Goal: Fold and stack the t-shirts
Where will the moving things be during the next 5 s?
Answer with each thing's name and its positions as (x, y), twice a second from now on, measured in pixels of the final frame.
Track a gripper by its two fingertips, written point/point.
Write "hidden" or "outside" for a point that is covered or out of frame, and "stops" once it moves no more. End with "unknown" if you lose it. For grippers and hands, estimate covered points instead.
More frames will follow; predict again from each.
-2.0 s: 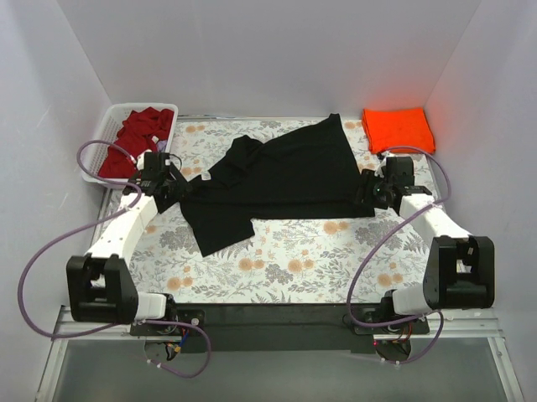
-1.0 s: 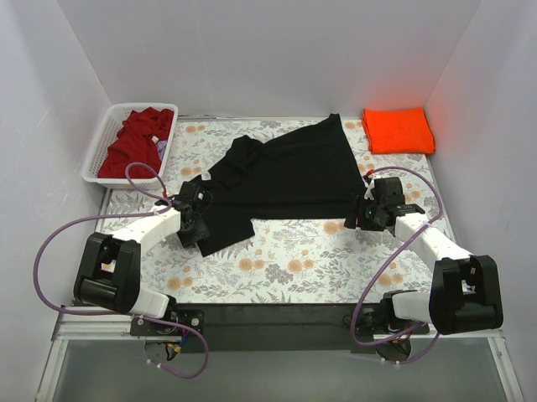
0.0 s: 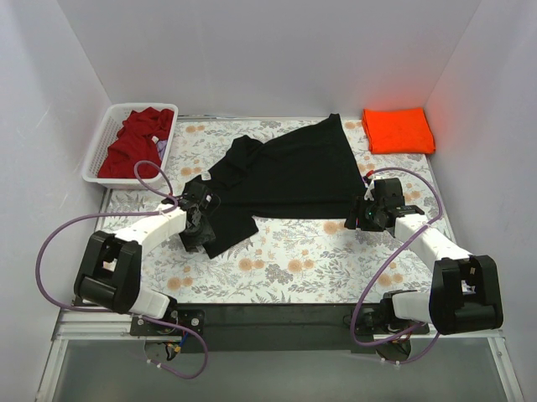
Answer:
robot's left gripper: (197, 250)/(208, 244) (200, 252)/(212, 246) (203, 250)/(211, 247) (206, 249)/(207, 248) (206, 233)/(208, 232) stops
robot's right gripper: (346, 224)/(361, 226) (345, 224)/(361, 226) (344, 224)/(360, 225) (347, 224)/(363, 225) (359, 222)/(377, 225) (366, 214)/(378, 217) (368, 209)/(379, 212) (367, 212)/(377, 214) (368, 213)/(378, 216) (369, 214)/(377, 216) (371, 215)/(371, 215)

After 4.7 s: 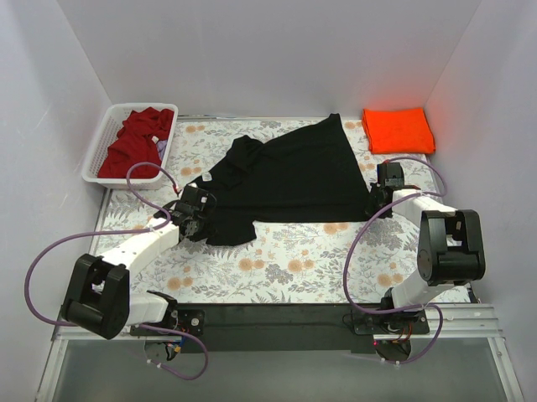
black t-shirt: (278, 182) (281, 178) (258, 139) (244, 164) (260, 214) (276, 230) (277, 224) (277, 225) (279, 231) stops
robot's left gripper: (209, 234)/(211, 233) (198, 207)/(200, 206) (143, 112)/(145, 111) (25, 84)/(28, 82) (153, 89)/(155, 88) (198, 153)/(200, 152) (201, 159)/(203, 159) (196, 153)/(198, 152) (202, 199)/(203, 198) (205, 210)/(207, 209) (204, 207)/(206, 206)
robot's right gripper: (372, 215)/(372, 215) (370, 199)/(370, 199) (394, 123)/(394, 123) (450, 127)/(450, 127) (397, 133)/(397, 133) (368, 166)/(368, 166) (370, 158)/(370, 158) (375, 154)/(375, 154) (376, 169)/(376, 169) (373, 183)/(373, 183) (372, 185)/(372, 185)

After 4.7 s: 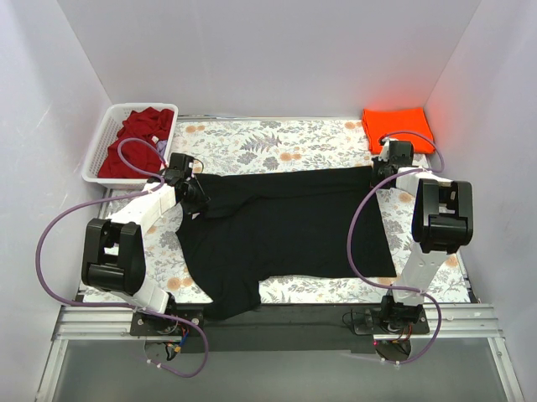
robot's left gripper: (206, 209)/(207, 208) (203, 200)/(205, 199) (202, 199)/(204, 198) (201, 206)/(203, 205) (203, 206)/(205, 205) (203, 201)/(204, 200) (200, 202)/(202, 201) (204, 185)/(206, 184) (213, 175)/(214, 174) stops
robot's right gripper: (372, 184)/(372, 184) (373, 186)/(373, 186) (374, 185)/(374, 185) (372, 190)/(374, 190) (369, 184)/(384, 186) (366, 183)/(374, 185) (366, 188)/(372, 190) (338, 183)/(346, 183) (269, 195)/(273, 191) (233, 202)/(236, 198) (234, 199)/(237, 195)

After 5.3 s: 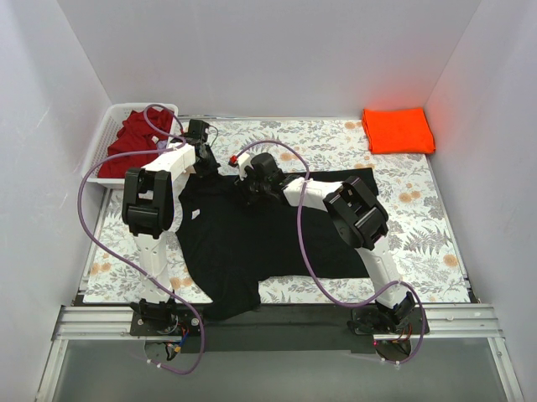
robot's left gripper: (214, 176)/(215, 176) (214, 176)/(215, 176) (214, 177)/(216, 176) (214, 177)/(216, 176) (212, 177)/(214, 176) (204, 193)/(205, 192) (205, 218)/(206, 217) (206, 219)/(208, 218) (207, 228)/(209, 227) (208, 224)/(209, 222) (210, 236)/(212, 235)
robot's right gripper: (234, 199)/(238, 194) (237, 197)/(241, 192) (237, 197)/(242, 193) (238, 197)/(239, 196) (236, 195)/(236, 195) (240, 208)/(240, 208) (245, 216)/(245, 216) (250, 214)/(250, 214) (250, 214)/(251, 212) (251, 216)/(252, 213) (258, 212)/(262, 205)

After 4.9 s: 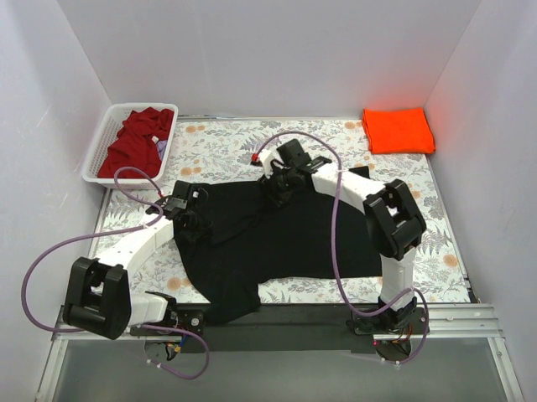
robot's left gripper: (207, 235)/(211, 232) (178, 206)/(191, 194) (185, 192)/(188, 188) (179, 192)/(181, 190) (185, 184)/(196, 176) (199, 214)/(213, 206) (205, 236)/(217, 228) (208, 235)/(217, 229) (212, 236)/(214, 235) (208, 219)/(210, 218) (205, 212)/(206, 211)
robot's right gripper: (264, 205)/(270, 197) (321, 178)/(331, 175) (337, 172)/(346, 173) (356, 180)/(363, 183) (368, 175)/(377, 179) (371, 188)/(378, 191) (369, 189)/(375, 193) (371, 188)/(375, 190) (373, 190)/(373, 190) (374, 192)/(374, 192) (376, 187)/(376, 187)

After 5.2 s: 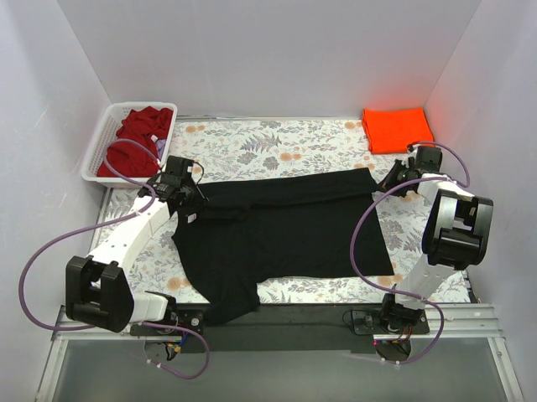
robot's left gripper: (202, 207)/(204, 206) (200, 218)/(201, 217) (192, 222)/(203, 215) (187, 199)/(191, 196) (188, 187)/(190, 186) (185, 182)/(194, 175) (224, 186)/(241, 185) (243, 216)/(250, 218) (242, 214)/(248, 216) (242, 211)/(248, 213) (251, 212)/(253, 213)
robot's right gripper: (377, 188)/(377, 188) (375, 195)/(375, 195) (373, 193)/(379, 196) (355, 174)/(360, 177) (354, 173)/(358, 176) (363, 172)/(367, 176) (326, 187)/(332, 188) (321, 232)/(328, 231) (323, 237)/(330, 236) stops

